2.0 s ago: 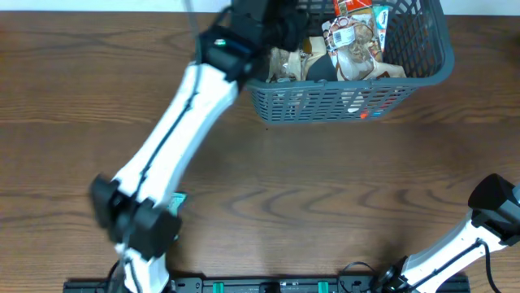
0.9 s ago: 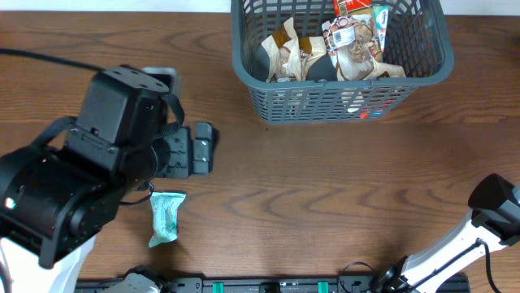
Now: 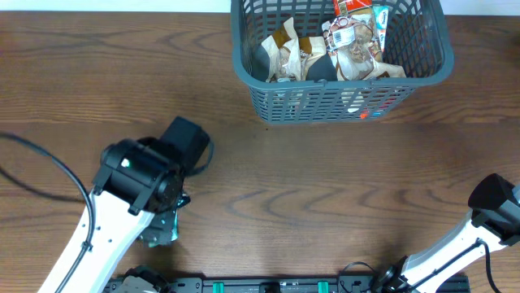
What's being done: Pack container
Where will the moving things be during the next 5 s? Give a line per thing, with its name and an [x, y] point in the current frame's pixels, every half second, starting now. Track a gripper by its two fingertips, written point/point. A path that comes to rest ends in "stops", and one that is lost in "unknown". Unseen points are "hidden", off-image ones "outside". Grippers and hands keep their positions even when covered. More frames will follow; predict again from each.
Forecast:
robot's left gripper: [154, 231]/[165, 182] [137, 225]/[158, 179] [127, 196]/[172, 179] [154, 217]/[197, 207] [149, 233]/[190, 217] [150, 227]/[189, 211] [151, 228]/[189, 212] [153, 229]/[190, 213] [154, 233]/[192, 218] stops

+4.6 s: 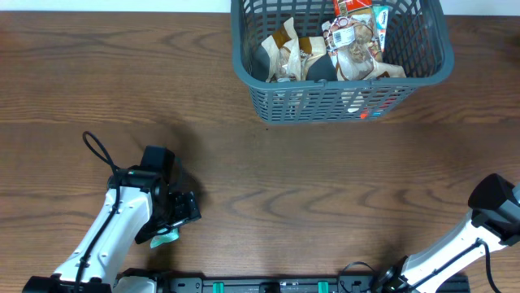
teal snack packet: [167, 219] [167, 219] [168, 218] [169, 218] [170, 217] [174, 188] [178, 158] [193, 59] [253, 9] [292, 14] [287, 32]
robot's left gripper: [154, 233]/[192, 218] [154, 232]/[192, 217] [156, 227]/[191, 207] [148, 230]/[182, 208] [158, 222]/[175, 213] [166, 217]/[167, 216] [171, 175]/[172, 175] [186, 51]/[187, 50] outside [290, 11]/[291, 11] [280, 31]/[284, 30]

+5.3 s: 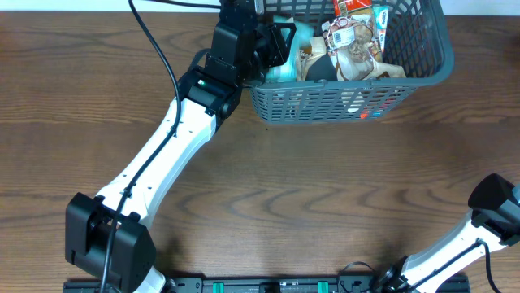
teal snack packet: [288, 54] [303, 80] [305, 85] stops
robot's left gripper: [275, 32]/[288, 29] [266, 30]/[289, 27] [189, 46]/[222, 46] [120, 146]/[155, 147] [82, 237]/[122, 235] [71, 244]/[129, 236] [65, 238]/[125, 229] [78, 188]/[139, 184] [101, 188]/[153, 184] [118, 169]/[165, 169] [127, 175]/[171, 175]

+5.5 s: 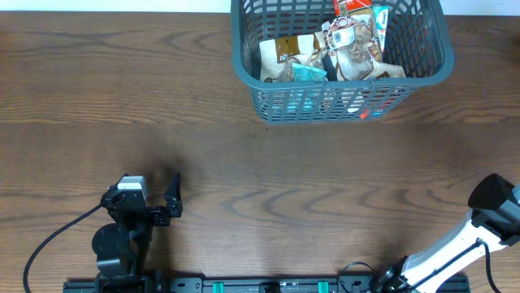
robot's right gripper: outside outside outside outside outside outside [452, 80]/[506, 96] [416, 130]/[469, 133] [396, 151]/[448, 151] [395, 152]/[448, 151] [382, 154]/[429, 154]

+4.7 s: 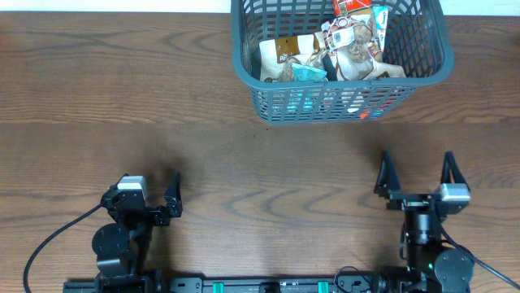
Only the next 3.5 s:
robot's right gripper: [388, 153]/[438, 152] [378, 156]/[425, 155] [370, 163]/[413, 163] stops

